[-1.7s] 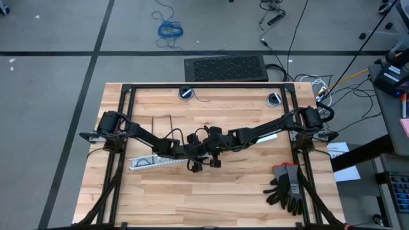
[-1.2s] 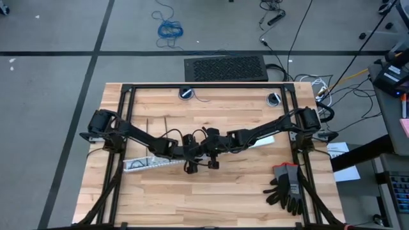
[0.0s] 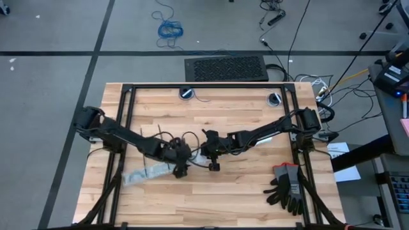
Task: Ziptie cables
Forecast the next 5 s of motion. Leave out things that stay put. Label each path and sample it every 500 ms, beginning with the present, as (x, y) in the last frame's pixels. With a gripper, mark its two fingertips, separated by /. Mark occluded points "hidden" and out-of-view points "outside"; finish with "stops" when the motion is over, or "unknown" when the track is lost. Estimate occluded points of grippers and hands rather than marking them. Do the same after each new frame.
robot's left gripper: (188, 153)/(190, 166) (192, 153)/(195, 165) (193, 155)/(196, 165) (192, 157)/(195, 167) (180, 156)/(183, 167) (183, 156)/(186, 165) (185, 156)/(189, 165) (187, 155)/(190, 167) stops
robot's right gripper: (203, 155)/(203, 155) (203, 156)/(203, 156) (199, 159)/(199, 159) (197, 160)/(197, 160) (197, 160)/(197, 160) (196, 160)/(196, 160) (196, 160)/(196, 160) (196, 160)/(196, 160) (196, 160)/(196, 160) (195, 161)/(195, 161) (192, 162)/(192, 162)

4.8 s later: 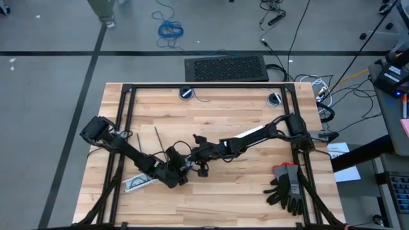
grey slotted wire duct with zip-tied cables: (162, 172) (164, 171) (168, 171) (173, 171) (177, 168) (181, 166) (180, 164) stops
long white duct cover: (226, 142) (230, 144) (231, 148) (233, 152) (238, 157) (244, 162) (243, 161) (242, 159) (240, 156) stops
robot's left gripper: (189, 155)/(193, 164) (190, 155)/(194, 165) (197, 157)/(200, 167) (198, 158)/(201, 168) (202, 157)/(205, 167) (208, 158)/(208, 169) (202, 151)/(203, 166) (194, 153)/(195, 168) (198, 153)/(199, 165) (198, 155)/(199, 166) (198, 157)/(200, 167)
robot's right gripper: (190, 162)/(190, 162) (201, 155)/(201, 155) (204, 157)/(204, 157) (200, 160)/(200, 160) (200, 159)/(200, 159) (218, 153)/(218, 149) (221, 162)/(221, 157) (218, 166)/(219, 161) (209, 167)/(210, 162) (204, 163)/(205, 160) (205, 159)/(205, 158)

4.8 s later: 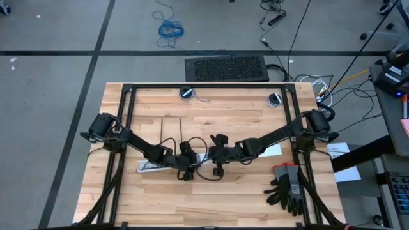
long white duct cover: (241, 154) (239, 155) (237, 157) (238, 157) (235, 155) (234, 153) (229, 147) (226, 144) (224, 144) (223, 144) (229, 145)
robot's left gripper: (198, 156)/(199, 166) (199, 158)/(200, 167) (200, 159)/(201, 168) (201, 155)/(202, 168) (191, 153)/(193, 167) (187, 151)/(190, 164) (188, 152)/(190, 163) (185, 153)/(188, 163) (185, 152)/(187, 161) (187, 151)/(189, 160) (190, 151)/(193, 160)
robot's right gripper: (207, 157)/(207, 156) (201, 160)/(201, 160) (199, 164)/(199, 164) (206, 162)/(206, 162) (206, 163)/(206, 163) (203, 155)/(203, 155) (198, 155)/(198, 155) (195, 157)/(195, 157) (196, 159)/(196, 159) (191, 158)/(191, 158) (189, 161)/(189, 161)

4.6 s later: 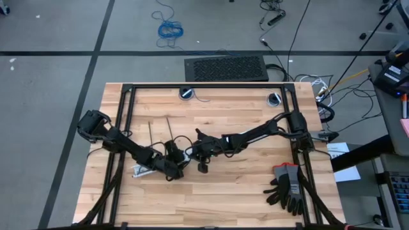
grey slotted wire duct with zip-tied cables: (172, 162) (178, 162) (185, 158) (185, 157) (184, 155) stops
long white duct cover: (224, 144) (231, 145) (240, 157) (239, 157) (238, 156) (236, 154) (236, 153) (235, 153) (236, 153) (236, 153) (228, 154)
robot's left gripper: (187, 151)/(190, 160) (192, 151)/(194, 160) (200, 152)/(201, 164) (192, 150)/(193, 163) (192, 149)/(192, 162) (190, 148)/(190, 158) stops
robot's right gripper: (190, 158)/(190, 158) (191, 160)/(191, 160) (209, 154)/(209, 154) (203, 159)/(203, 159) (197, 159)/(197, 159) (196, 157)/(196, 157) (197, 149)/(197, 149) (194, 152)/(194, 152) (191, 147)/(191, 147) (206, 151)/(206, 151) (195, 155)/(195, 155)

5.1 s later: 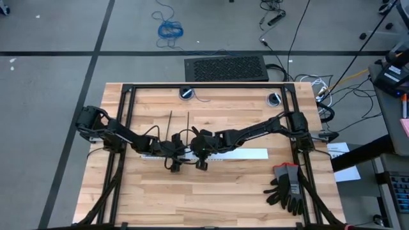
robot's left gripper: (191, 149)/(191, 159) (191, 147)/(190, 160) (181, 144)/(181, 158) (183, 145)/(183, 159) (185, 149)/(185, 157) (186, 148)/(185, 156) (186, 149)/(186, 157) (186, 148)/(186, 158) (177, 145)/(177, 158) stops

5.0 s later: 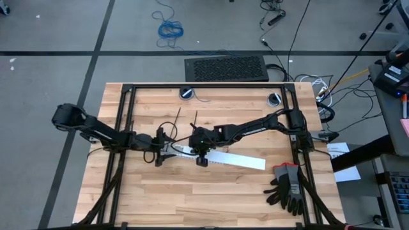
grey slotted wire duct with zip-tied cables: (185, 151) (185, 152) (186, 154) (189, 156) (190, 158) (190, 160) (191, 159) stops
robot's left gripper: (177, 141)/(176, 155) (180, 144)/(179, 155) (181, 147)/(180, 156) (184, 153)/(183, 162) (186, 154)/(186, 164) (185, 156)/(182, 170) (180, 153)/(179, 167) (183, 152)/(183, 166) (183, 156)/(183, 165) stops
robot's right gripper: (194, 155)/(194, 155) (194, 155)/(194, 155) (194, 156)/(194, 156) (193, 155)/(193, 155) (189, 156)/(189, 156) (190, 157)/(190, 157) (190, 158)/(190, 158) (191, 158)/(191, 158) (190, 158)/(190, 158) (186, 157)/(186, 157) (200, 156)/(200, 156)

